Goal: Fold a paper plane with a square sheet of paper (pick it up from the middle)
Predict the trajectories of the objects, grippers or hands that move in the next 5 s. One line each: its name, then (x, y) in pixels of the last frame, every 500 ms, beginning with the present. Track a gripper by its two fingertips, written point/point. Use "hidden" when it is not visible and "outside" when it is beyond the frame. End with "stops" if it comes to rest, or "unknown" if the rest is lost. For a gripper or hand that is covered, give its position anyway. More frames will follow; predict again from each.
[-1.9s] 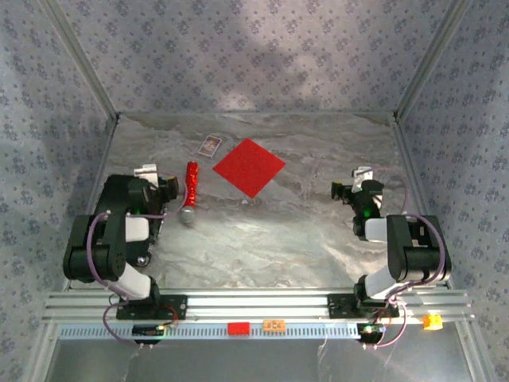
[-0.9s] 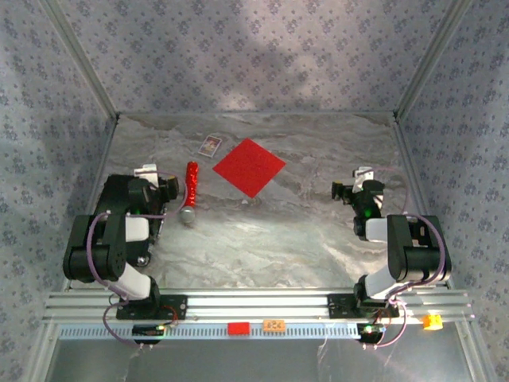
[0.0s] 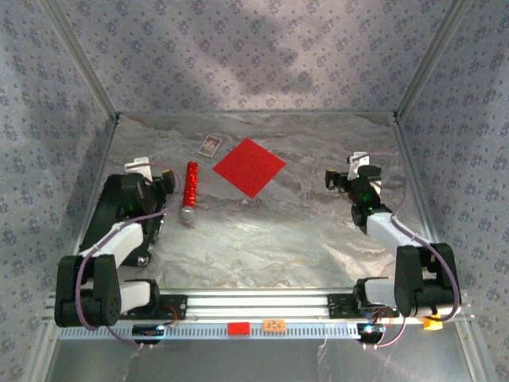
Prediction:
red square paper sheet: (249, 167) (249, 167) (249, 167) (252, 174) (254, 182) (256, 185) (256, 186) (259, 196) (261, 207) stops
robot's left gripper: (137, 176)/(165, 172) (165, 161)/(188, 154) (224, 167)/(246, 165) (230, 174)/(251, 171) (234, 185)/(255, 180) (237, 189)/(260, 185) (237, 187)/(259, 184) (241, 202)/(263, 195) (242, 213)/(267, 207) (246, 197)/(273, 197) (248, 210)/(274, 212)
robot's right gripper: (332, 170)/(360, 170) (328, 168)/(351, 178) (308, 174)/(328, 185) (307, 175)/(326, 186) (306, 183)/(327, 195) (306, 182)/(324, 195) (303, 184)/(319, 198) (302, 185)/(319, 198) (304, 186)/(321, 199) (316, 181)/(332, 195) (315, 186)/(331, 201)

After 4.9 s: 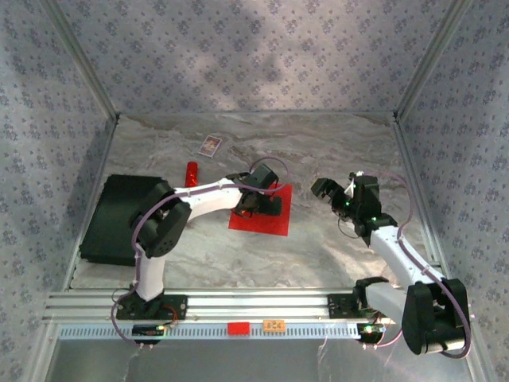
red square paper sheet: (261, 207) (258, 210) (256, 214) stops
robot's left gripper: (249, 208)/(275, 210) (244, 217)/(270, 215) (238, 215)/(265, 215) (240, 216)/(267, 217) (240, 216)/(267, 217) (240, 217)/(267, 219) (240, 218)/(266, 220) (237, 214)/(264, 213) stops
robot's right gripper: (315, 186)/(331, 201) (315, 188)/(331, 204) (312, 191)/(329, 206) (308, 195)/(326, 210) stops

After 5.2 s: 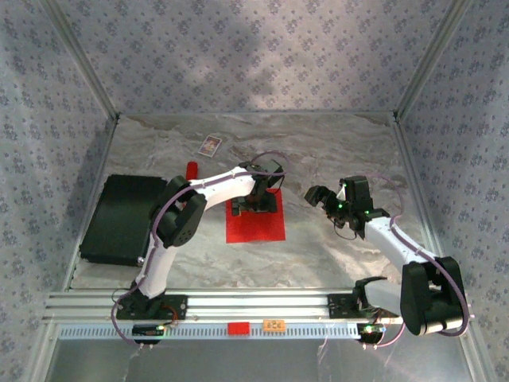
red square paper sheet: (254, 216) (257, 215) (263, 216) (279, 204) (285, 207) (282, 210) (280, 213) (277, 215) (272, 216) stops
robot's left gripper: (241, 215)/(267, 213) (246, 214)/(263, 214) (255, 213)/(267, 213) (271, 204)/(279, 200) (278, 206)/(285, 202) (275, 212)/(282, 208) (271, 216)/(277, 211) (269, 217)/(278, 211) (255, 217)/(270, 213) (251, 215)/(262, 211) (254, 216)/(265, 214)
robot's right gripper: (308, 196)/(325, 212) (308, 196)/(326, 212) (312, 196)/(330, 212) (322, 190)/(339, 208) (318, 190)/(333, 207) (310, 191)/(324, 206) (306, 194)/(320, 209) (299, 195)/(314, 209) stops

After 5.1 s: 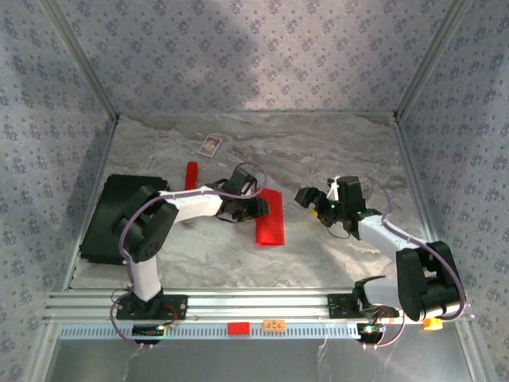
robot's right gripper: (295, 198)/(311, 211) (294, 197)/(310, 210) (294, 198)/(309, 211) (294, 198)/(309, 211) (293, 197)/(309, 210) (293, 198)/(308, 211) (293, 198)/(308, 211) (289, 206)/(292, 208) (278, 212)/(278, 213) (276, 217)/(276, 217) (277, 217)/(277, 217)

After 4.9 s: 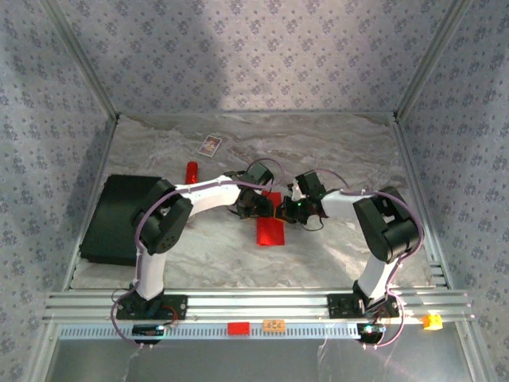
robot's left gripper: (253, 217)/(268, 216) (263, 200)/(273, 198) (275, 206)/(275, 206) (272, 211)/(272, 211) (267, 214)/(267, 214) (267, 214)/(267, 214) (266, 208)/(266, 208) (266, 202)/(266, 202) (265, 202)/(265, 202) (262, 198)/(262, 198) (261, 195)/(261, 195)

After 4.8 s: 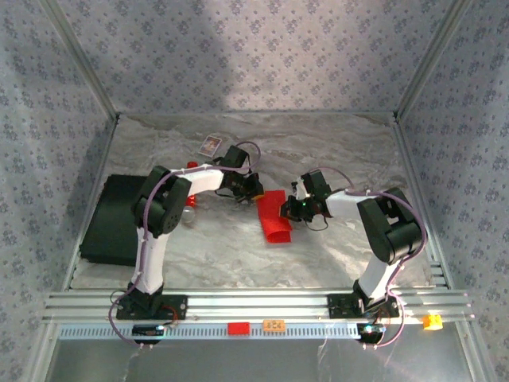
robot's left gripper: (262, 195)/(262, 195) (258, 191)/(258, 191) (256, 189)/(256, 189) (259, 196)/(259, 196) (270, 210)/(270, 210) (264, 222)/(264, 222) (264, 219)/(264, 219) (269, 233)/(269, 233) (265, 234)/(265, 234) (268, 238)/(268, 238) (265, 243)/(265, 243)

